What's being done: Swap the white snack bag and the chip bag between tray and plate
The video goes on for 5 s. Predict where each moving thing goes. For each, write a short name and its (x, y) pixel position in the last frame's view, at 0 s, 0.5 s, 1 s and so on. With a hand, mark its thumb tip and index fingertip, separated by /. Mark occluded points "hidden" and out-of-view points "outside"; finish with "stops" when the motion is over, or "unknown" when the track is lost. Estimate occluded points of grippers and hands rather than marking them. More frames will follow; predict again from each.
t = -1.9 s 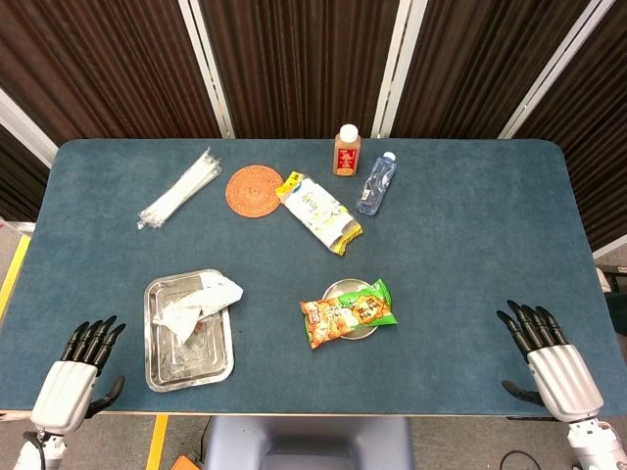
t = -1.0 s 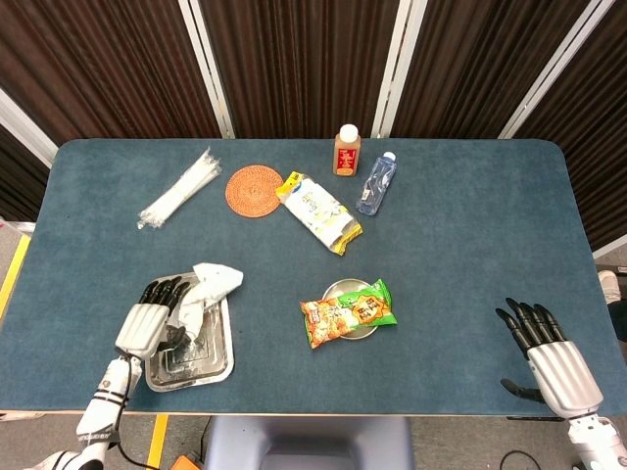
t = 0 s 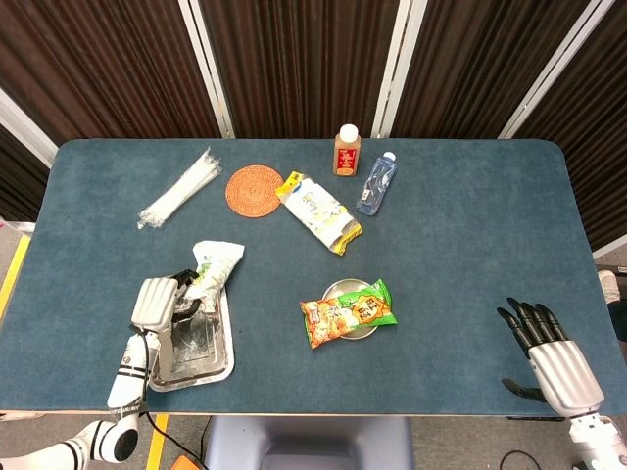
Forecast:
white snack bag: (214, 274) (247, 244) (280, 256) stops
green and orange chip bag: (348, 313) (348, 313) (348, 313) (348, 313) (348, 313) (348, 313) (347, 314) (350, 316) (310, 338) (279, 352) (279, 349)
left robot hand: (199, 303)/(198, 274) (231, 277)/(232, 246) (262, 279)/(266, 253) (264, 288)/(269, 243) (166, 344)/(171, 296) (112, 357)/(109, 307) (97, 357)/(91, 307) (96, 355)/(89, 306) (93, 353)/(85, 303) (89, 352)/(80, 302) (84, 350)/(76, 300)
right robot hand: (503, 380)/(498, 308) (506, 377)/(502, 305) (511, 373)/(509, 301) (507, 378)/(504, 305) (467, 375)/(452, 307) (391, 346)/(372, 292) (360, 330)/(348, 291) (357, 323)/(347, 293) (320, 341)/(307, 311) (302, 347)/(283, 308) (321, 325)/(295, 267)

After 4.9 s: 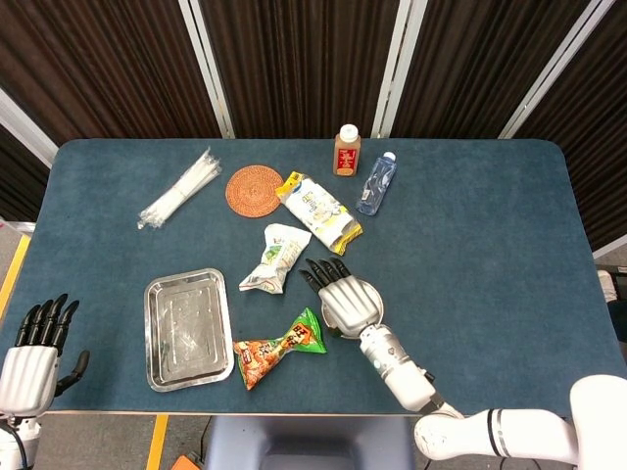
white snack bag: (277, 258) (277, 258) (278, 263) (280, 266) (314, 273) (367, 299) (360, 307) (354, 307) stops
left robot hand: (86, 351)/(78, 301) (76, 346)/(66, 296) (69, 343)/(57, 293) (68, 343)/(56, 294) (76, 346)/(65, 296) (87, 348)/(80, 299) (92, 350)/(86, 301) (129, 362)/(128, 312) (203, 384)/(222, 326) (254, 381)/(279, 325) (271, 371)/(290, 328)
right robot hand: (328, 331)/(300, 270) (293, 302)/(275, 254) (272, 281)/(261, 247) (276, 272)/(266, 243) (317, 277)/(305, 243) (373, 303)/(358, 268) (367, 324)/(344, 274) (403, 340)/(385, 274) (471, 359)/(471, 287) (489, 363)/(493, 290) (491, 364)/(495, 290)

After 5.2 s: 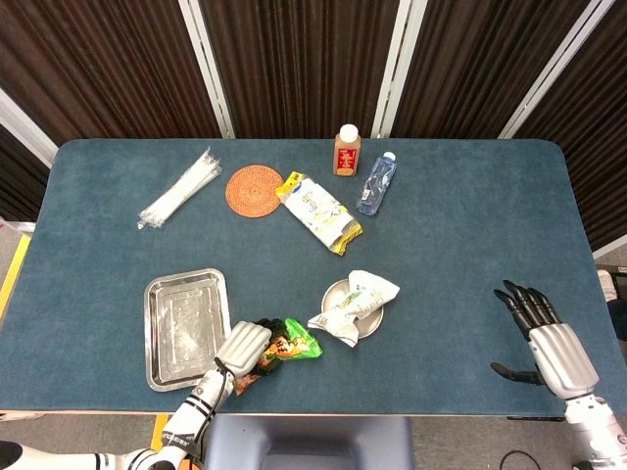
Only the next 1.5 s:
green and orange chip bag: (272, 353) (268, 352) (233, 326) (194, 316)
left robot hand: (271, 366)/(286, 330) (277, 353)/(282, 327) (241, 330)/(246, 303) (199, 317)/(205, 293)

